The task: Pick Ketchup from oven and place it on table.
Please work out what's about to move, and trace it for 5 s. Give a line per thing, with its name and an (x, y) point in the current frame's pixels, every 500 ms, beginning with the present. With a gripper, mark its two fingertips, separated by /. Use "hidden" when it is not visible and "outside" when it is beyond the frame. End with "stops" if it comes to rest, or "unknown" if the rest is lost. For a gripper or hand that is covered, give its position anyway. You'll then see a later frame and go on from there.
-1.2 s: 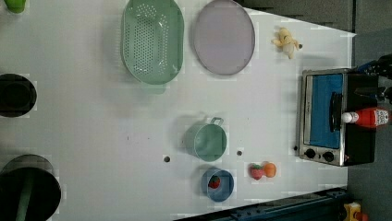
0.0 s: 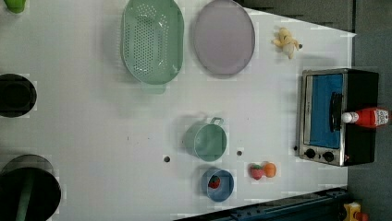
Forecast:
red ketchup bottle: (369, 117) (369, 117) (369, 117) (368, 118) (368, 119) (367, 119) hidden hidden (353, 92) (279, 116) (253, 122)
black robot gripper: outside outside (380, 104)/(381, 132) (378, 106)/(379, 132) (377, 109)/(376, 132) (376, 110)/(375, 132) outside outside (342, 76)/(364, 99) (270, 103)/(292, 120) (248, 111)/(264, 127)

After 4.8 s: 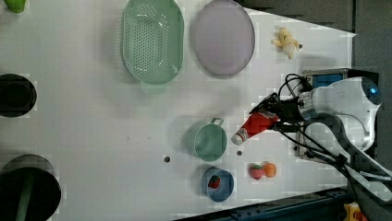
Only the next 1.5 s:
red ketchup bottle: (256, 125) (250, 119) stops
black robot gripper: (249, 113)/(268, 128) (247, 108)/(260, 125) (272, 96)/(285, 118) outside

